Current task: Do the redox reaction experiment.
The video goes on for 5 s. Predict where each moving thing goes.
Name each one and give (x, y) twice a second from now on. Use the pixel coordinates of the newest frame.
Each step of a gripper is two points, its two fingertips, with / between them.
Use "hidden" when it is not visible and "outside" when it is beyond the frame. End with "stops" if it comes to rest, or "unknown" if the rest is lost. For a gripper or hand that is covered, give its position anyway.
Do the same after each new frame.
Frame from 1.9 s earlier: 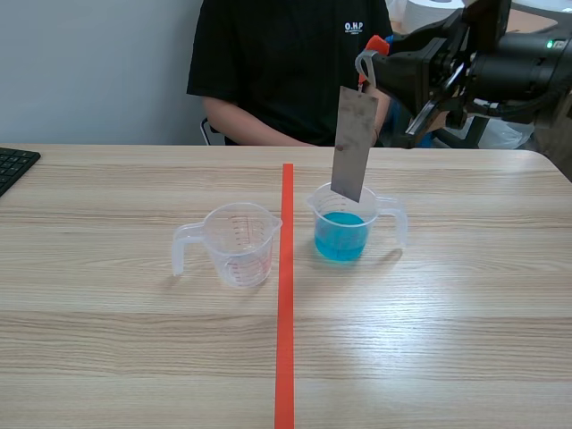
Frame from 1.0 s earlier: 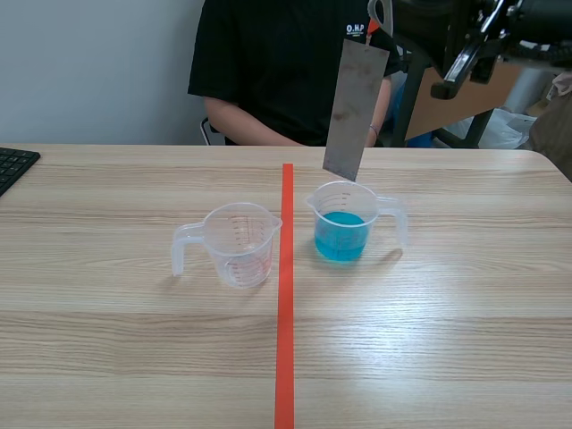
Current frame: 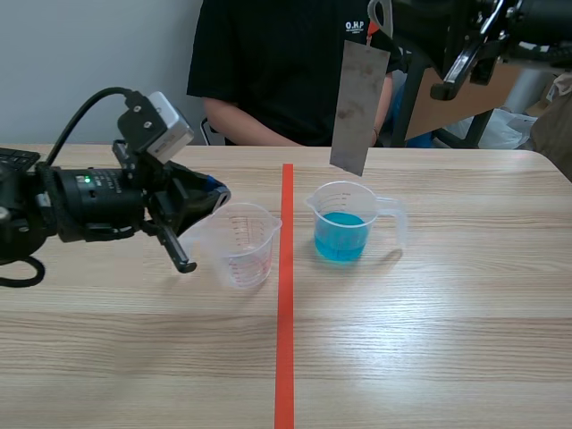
metal strip with red clip: (360, 103) (360, 103) (360, 103) (360, 103) (360, 103) (360, 103) (360, 103) (360, 103) (353, 93) (341, 76) (292, 75)
robot's left gripper: (223, 192)/(223, 192) (296, 171)/(296, 171) (308, 170)/(308, 170) (317, 157)/(317, 157) (316, 157)/(316, 157) (316, 157)/(316, 157) (258, 164)/(258, 164) (63, 249)/(63, 249) outside outside outside
robot's right gripper: (378, 1)/outside (378, 0)/outside (378, 1)/outside (378, 0)/outside (378, 0)/outside (378, 0)/outside (378, 1)/outside (378, 0)/outside (378, 0)/outside outside outside

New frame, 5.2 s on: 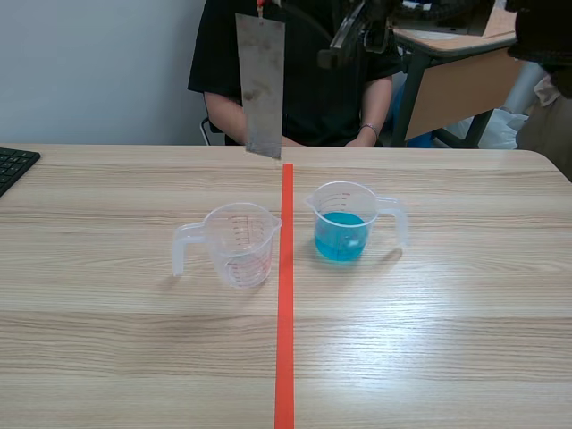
metal strip with red clip: (262, 80) (217, 118) (215, 123) (218, 149) (226, 173) (235, 195) (239, 219) (223, 251) stops
robot's right gripper: outside (200, 12)/(201, 11) (197, 17)/(198, 15) (203, 60)/(204, 58) (210, 74)/(211, 73) (228, 122)/(229, 120) (222, 154)/(228, 146) (137, 196)/(182, 139) (114, 141)/(168, 80) (320, 155)/(364, 114) (400, 195)/(447, 138)

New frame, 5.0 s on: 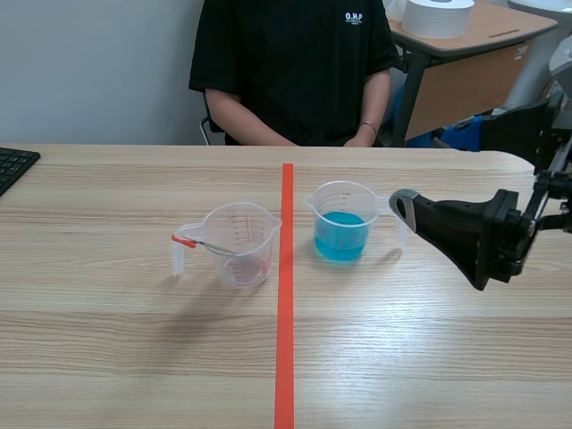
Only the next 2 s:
robot's left gripper: outside outside/(41, 208) (12, 159)/(97, 219) (21, 159)/(108, 217) (21, 158)/(108, 217)
robot's right gripper: (400, 195)/(447, 138) (339, 239)/(403, 152) (312, 236)/(389, 145) (325, 263)/(396, 169) (326, 264)/(396, 168)

